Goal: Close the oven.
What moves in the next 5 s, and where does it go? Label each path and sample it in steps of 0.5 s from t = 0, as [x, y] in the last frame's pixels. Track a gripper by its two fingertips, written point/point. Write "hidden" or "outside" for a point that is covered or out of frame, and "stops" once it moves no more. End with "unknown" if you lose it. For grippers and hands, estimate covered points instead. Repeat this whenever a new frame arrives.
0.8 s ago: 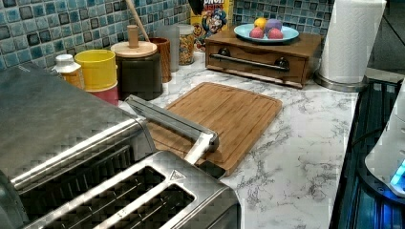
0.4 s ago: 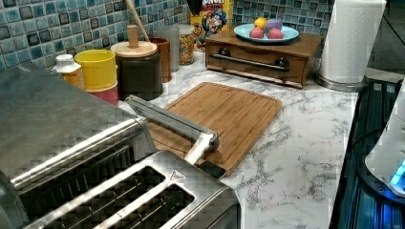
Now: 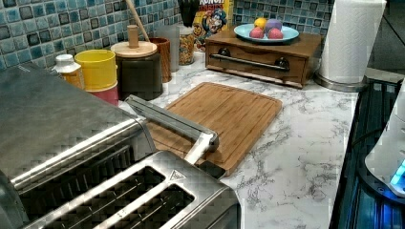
glass oven door with metal handle: [155, 137] [155, 137] [155, 137] [155, 137] [155, 137] [155, 137] [155, 137] [155, 137] [154, 133] [152, 129] [149, 123]
black robot gripper: [186, 26]/[190, 27] [184, 44]/[187, 45] [181, 61]/[185, 63] [180, 81]/[184, 83] [179, 101]/[183, 103] [177, 122]/[182, 124] [174, 129]/[178, 131] [172, 130]/[177, 132] [169, 125]/[173, 127] [163, 118]/[168, 120] [156, 110]/[161, 112]

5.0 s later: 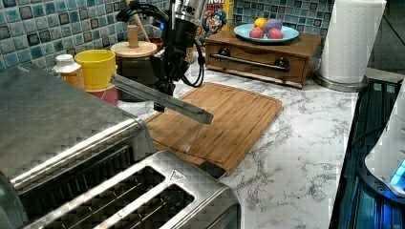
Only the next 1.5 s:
glass oven door with metal handle: [149, 123] [139, 119] [126, 118] [119, 119]
black robot gripper: [156, 110]/[161, 112] [142, 96]/[147, 98] [119, 83]/[124, 84] [97, 71]/[102, 73]

